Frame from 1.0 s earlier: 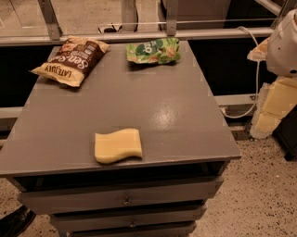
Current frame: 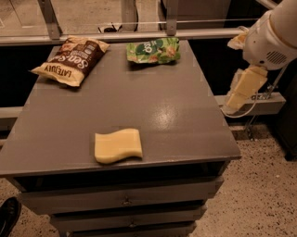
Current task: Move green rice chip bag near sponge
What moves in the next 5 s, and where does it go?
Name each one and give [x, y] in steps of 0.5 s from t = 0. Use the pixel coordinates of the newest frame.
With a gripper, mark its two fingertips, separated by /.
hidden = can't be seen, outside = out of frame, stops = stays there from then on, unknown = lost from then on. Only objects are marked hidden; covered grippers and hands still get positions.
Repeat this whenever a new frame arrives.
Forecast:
green rice chip bag: [153, 51] [153, 51] [153, 51] [153, 51] [153, 51] [153, 51] [153, 51] [153, 51] [153, 51] [149, 53] [145, 57]
robot gripper: [227, 110]/[229, 44] [209, 97]/[217, 39] [203, 93]/[212, 37] [195, 88]/[209, 36] [180, 76]/[203, 33] [171, 68]/[197, 34] [163, 63]/[191, 35] [156, 60]/[185, 37] [150, 59]/[179, 39] [156, 54]/[161, 47] [158, 52]/[161, 46]

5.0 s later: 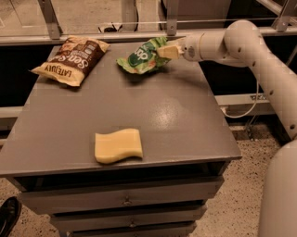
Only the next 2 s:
green rice chip bag: [145, 57] [152, 70] [157, 87] [160, 98] [158, 105]
robot gripper: [158, 52]/[161, 46] [165, 61]/[168, 55] [172, 75]/[174, 69] [176, 88]/[179, 81] [177, 97]/[180, 89]

